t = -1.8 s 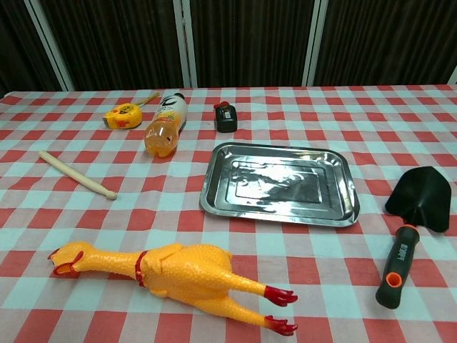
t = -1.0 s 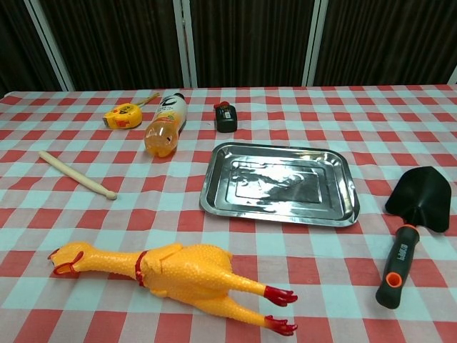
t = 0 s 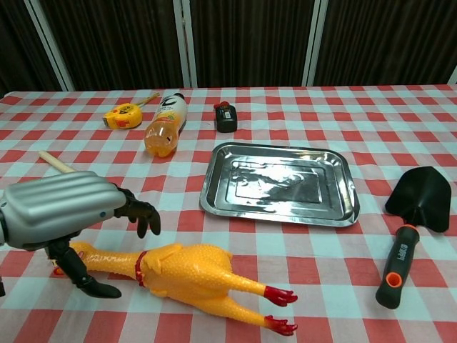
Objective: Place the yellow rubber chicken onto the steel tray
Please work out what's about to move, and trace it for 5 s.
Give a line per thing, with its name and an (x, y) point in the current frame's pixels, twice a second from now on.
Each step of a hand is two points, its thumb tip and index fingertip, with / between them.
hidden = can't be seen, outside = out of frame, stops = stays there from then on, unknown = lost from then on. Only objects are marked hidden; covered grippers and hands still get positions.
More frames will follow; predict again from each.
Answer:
yellow rubber chicken: (179, 277) (182, 275) (186, 259) (192, 202) (213, 125) (269, 95) (308, 96) (328, 101) (330, 107) (331, 113) (332, 118)
left robot hand: (120, 294)/(156, 234) (149, 291)/(172, 243) (167, 275)/(182, 234) (173, 217)/(185, 175) (199, 133)/(212, 96) (258, 100)/(271, 62) (298, 102)/(309, 63) (320, 109)/(328, 70) (322, 114)/(329, 77) (323, 120)/(331, 84) (323, 126)/(332, 89)
right robot hand: outside outside outside outside (456, 107)/(419, 47) (407, 117)/(368, 49) (378, 118)/(351, 53) (361, 131)/(346, 71) (362, 140)/(350, 80) (359, 140)/(351, 88) (355, 133)/(350, 92)

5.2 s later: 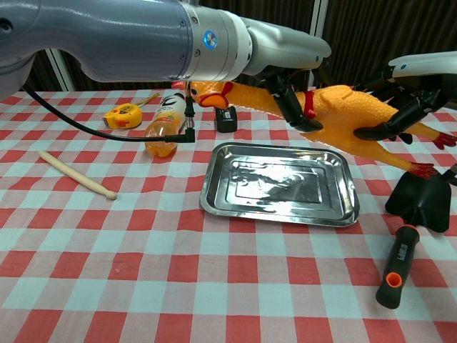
yellow rubber chicken: (331, 119) (329, 120) (319, 116) (325, 118) (332, 118) (332, 120) (331, 121) (325, 124) (301, 135) (272, 148) (273, 168)
left robot hand: (323, 126)/(331, 89) (320, 126)/(328, 90) (309, 124)/(318, 88) (316, 124)/(323, 89) (323, 124)/(330, 89) (324, 127)/(331, 90) (323, 129)/(330, 92) (317, 130)/(321, 93) (293, 141)/(296, 106) (265, 154)/(264, 124) (268, 185)/(276, 139)
right robot hand: (353, 133)/(349, 92) (354, 135)/(350, 94) (370, 133)/(348, 92) (366, 161)/(347, 95) (360, 150)/(349, 91) (356, 137)/(350, 93) (355, 135)/(352, 95) (372, 167)/(349, 98) (411, 161)/(374, 92) (444, 142)/(414, 73) outside

